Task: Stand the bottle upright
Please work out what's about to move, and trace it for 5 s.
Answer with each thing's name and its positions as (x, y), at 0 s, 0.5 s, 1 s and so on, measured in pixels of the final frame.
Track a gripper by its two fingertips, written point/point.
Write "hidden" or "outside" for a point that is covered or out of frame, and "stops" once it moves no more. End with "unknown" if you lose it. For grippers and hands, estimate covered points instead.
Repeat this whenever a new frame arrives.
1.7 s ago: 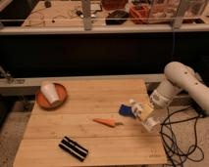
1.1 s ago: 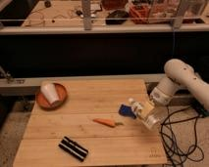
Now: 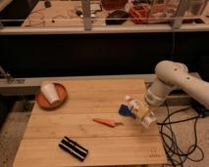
clear plastic bottle: (140, 112) (139, 112) (139, 113) (138, 113) (137, 113) (137, 113) (136, 113) (135, 113) (134, 114) (132, 114) (131, 115)
robot's right gripper: (144, 117)/(143, 118) (145, 121)/(145, 122) (145, 123)/(144, 124) (144, 121)/(144, 122) (143, 120)/(143, 122) (141, 119)/(141, 121) (142, 119)/(142, 120) (140, 119)/(141, 120) (139, 120)/(139, 121) (138, 120)/(138, 122) (137, 121)/(138, 122)

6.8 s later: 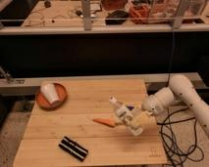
clear plastic bottle: (126, 117) (124, 118) (126, 118) (127, 120) (128, 121) (123, 123) (121, 124) (124, 122) (127, 121) (130, 119) (126, 120)
robot's right gripper: (131, 123)/(132, 124) (130, 123)/(130, 124) (131, 125)/(131, 127) (131, 126)/(132, 127) (130, 128)/(131, 129) (127, 130)/(127, 132) (124, 131)/(124, 132) (126, 130)/(126, 131) (128, 127)/(128, 128) (131, 123)/(131, 125) (127, 124)/(127, 125)

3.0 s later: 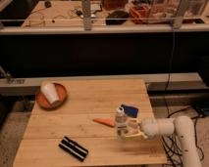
clear plastic bottle: (121, 124) (124, 122) (127, 121) (130, 119) (126, 120) (122, 120) (120, 122) (120, 125) (120, 127) (120, 129) (120, 132)
robot's right gripper: (124, 131)/(124, 132) (126, 130)/(126, 131) (128, 127)/(128, 128) (131, 123)/(131, 125) (127, 124)/(127, 125) (124, 125)/(124, 127) (122, 127)/(123, 128) (122, 129)/(122, 131) (122, 131)/(122, 133) (122, 134)/(122, 135) (122, 137)/(122, 138)

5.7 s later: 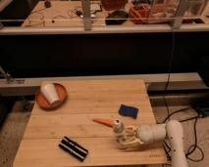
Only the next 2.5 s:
clear plastic bottle: (120, 134) (121, 135) (122, 136) (123, 136) (123, 137) (123, 138)
robot's right gripper: (122, 138)/(122, 140) (123, 139)/(123, 141) (123, 139)/(123, 142) (121, 133)/(125, 150) (122, 130)/(127, 154) (123, 129)/(128, 153)

